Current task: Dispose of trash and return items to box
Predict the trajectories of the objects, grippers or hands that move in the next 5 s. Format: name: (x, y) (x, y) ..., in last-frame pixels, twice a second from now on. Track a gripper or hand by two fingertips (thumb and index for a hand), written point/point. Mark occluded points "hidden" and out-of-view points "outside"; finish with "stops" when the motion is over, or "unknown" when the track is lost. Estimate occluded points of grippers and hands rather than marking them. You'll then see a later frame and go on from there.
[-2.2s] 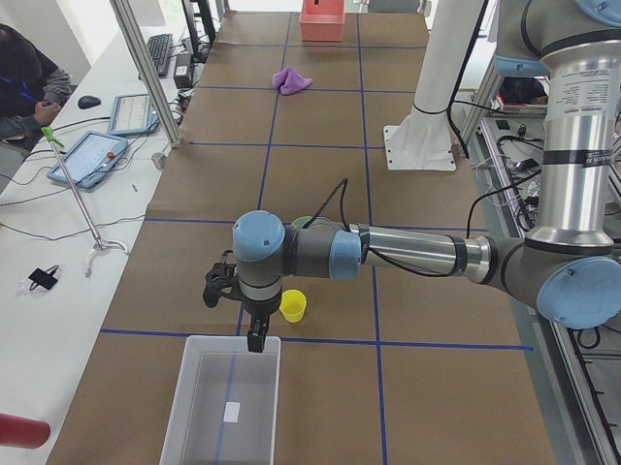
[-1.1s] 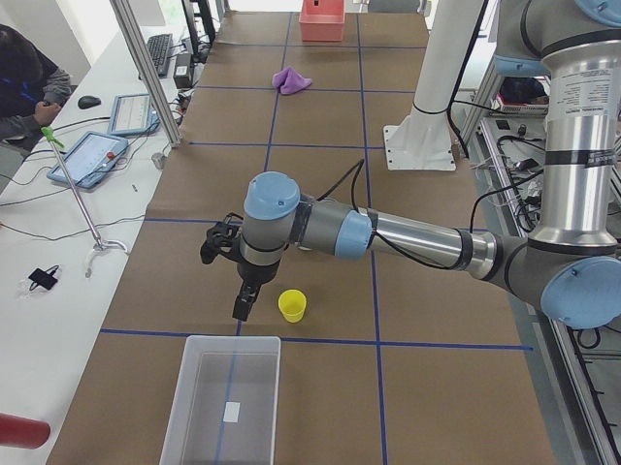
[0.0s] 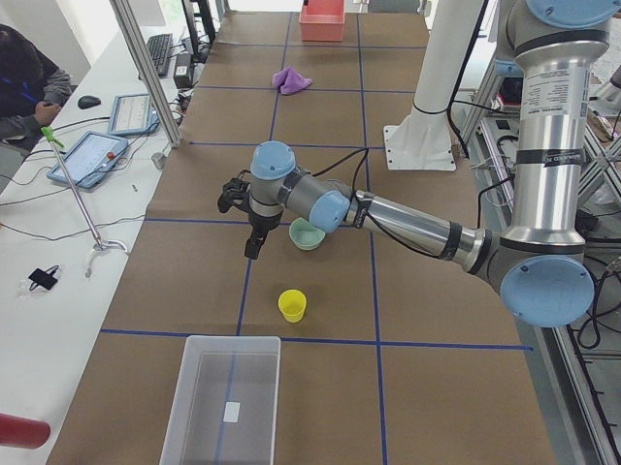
yellow cup: (292, 305) (292, 305) (292, 305) (292, 305) (291, 304) (288, 301) (264, 332) (239, 365) (213, 398) (202, 409) (193, 416)
robot's left gripper: (253, 257)/(267, 231) (270, 284)/(281, 258) (278, 307)/(289, 281) (282, 305)/(293, 279) (288, 302)/(298, 281) (292, 290)/(293, 290) (279, 283)/(280, 282) (245, 308)/(245, 308) (220, 374)/(221, 373) (230, 415)/(231, 414) (211, 414)/(212, 413)

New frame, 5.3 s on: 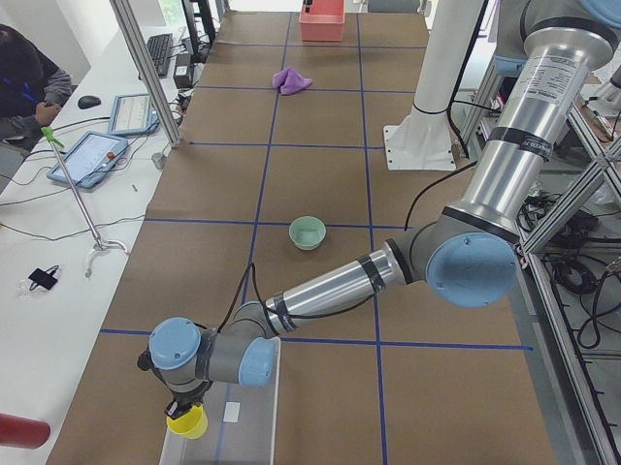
yellow cup: (187, 421) (198, 420) (206, 418) stops
hand on the left: (46, 104)/(56, 108) (46, 104)/(56, 108) (46, 104)/(56, 108) (46, 104)/(56, 108) (46, 104)/(56, 108) (46, 104)/(56, 108) (46, 104)/(56, 108) (46, 104)/(56, 108) (46, 104)/(56, 108) (44, 98)/(53, 100) (37, 77)/(44, 75)
hand on the right: (49, 103)/(55, 110) (49, 103)/(55, 110) (49, 103)/(55, 110) (49, 103)/(55, 110) (49, 103)/(55, 110) (49, 103)/(55, 110) (49, 103)/(55, 110) (49, 103)/(55, 110) (49, 103)/(55, 110) (51, 99)/(56, 107) (57, 88)/(59, 96)
robot's left gripper: (197, 404)/(198, 403) (203, 407)/(206, 404) (193, 406)/(206, 392) (182, 341)/(198, 318) (233, 274)/(243, 250) (278, 239)/(288, 214) (295, 243)/(304, 221) (287, 256)/(295, 239) (296, 239)/(298, 236) (281, 237)/(281, 237) (254, 272)/(254, 271)

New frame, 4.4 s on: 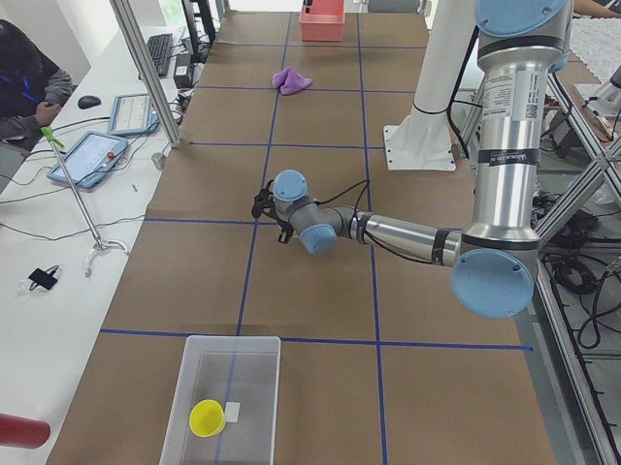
pale green bowl: hidden hidden hidden (244, 359) (234, 384) (236, 385) stops
hand on the left: (46, 104)/(56, 108) (39, 83)/(47, 83) (32, 63)/(37, 58) (50, 52)/(56, 50) (94, 53)/(103, 60) (96, 57)/(104, 64) (98, 62)/(105, 67) stops
hand on the right: (49, 103)/(55, 110) (55, 91)/(58, 99) (61, 80)/(61, 87) (75, 74)/(75, 82) (98, 74)/(99, 84) stops
robot's left gripper: (289, 236)/(290, 235) (260, 258)/(261, 257) (245, 319)/(245, 318) (223, 391)/(224, 390) (218, 403)/(218, 402) (220, 401)/(222, 398) (198, 391)/(218, 362) (185, 325)/(206, 292) (195, 307)/(215, 274) stops
robot's right gripper: (306, 17)/(304, 9) (305, 18)/(304, 11) (303, 25)/(302, 18) (303, 27)/(302, 21) (303, 28)/(302, 21) (303, 28)/(302, 21) (301, 28)/(300, 21) (294, 42)/(295, 35) (290, 72)/(291, 62) (287, 77)/(287, 70) (287, 72)/(288, 72)

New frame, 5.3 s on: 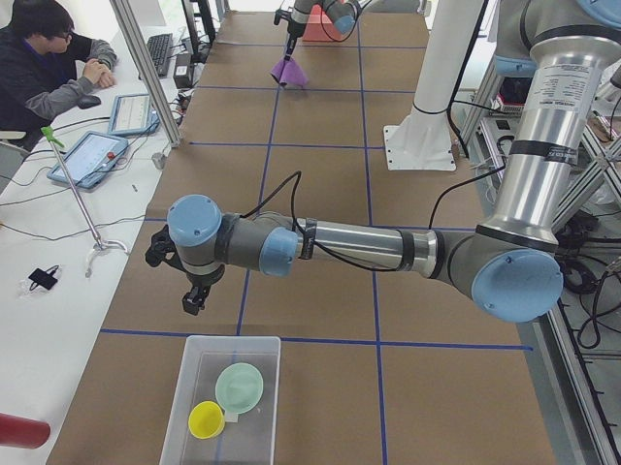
purple cloth: (289, 74) (293, 53) (306, 29) (317, 12) (319, 5) (320, 12) (321, 19) stops
robot's left gripper: (200, 307)/(219, 274) (223, 339)/(238, 305) (266, 349)/(277, 314) (271, 345)/(281, 310) stops
robot's right gripper: (286, 62)/(286, 62) (288, 43)/(288, 43) (306, 19)/(306, 19) outside outside outside (318, 2)/outside (305, 8)/(304, 1) (313, 21)/(312, 13) (321, 22)/(320, 12) (321, 22)/(319, 11)

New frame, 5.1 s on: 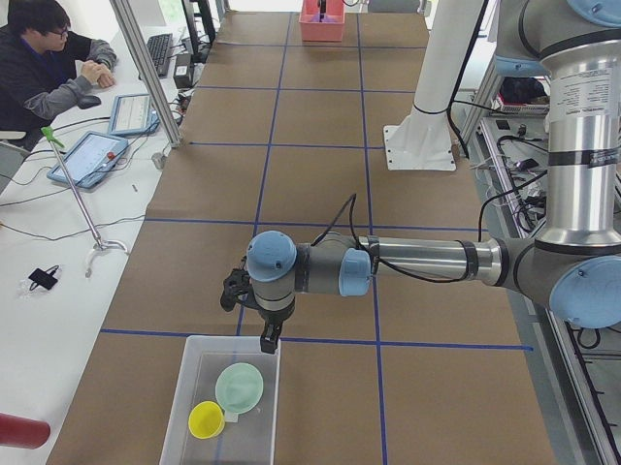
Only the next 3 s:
hand on the left: (96, 65)/(105, 71) (95, 67)/(104, 74) (93, 69)/(102, 77) (82, 79)/(91, 85) (67, 92)/(75, 94) outside outside
hand on the right: (99, 74)/(101, 85) (97, 72)/(101, 84) (96, 71)/(101, 83) (84, 78)/(90, 88) (69, 88)/(74, 96) outside outside

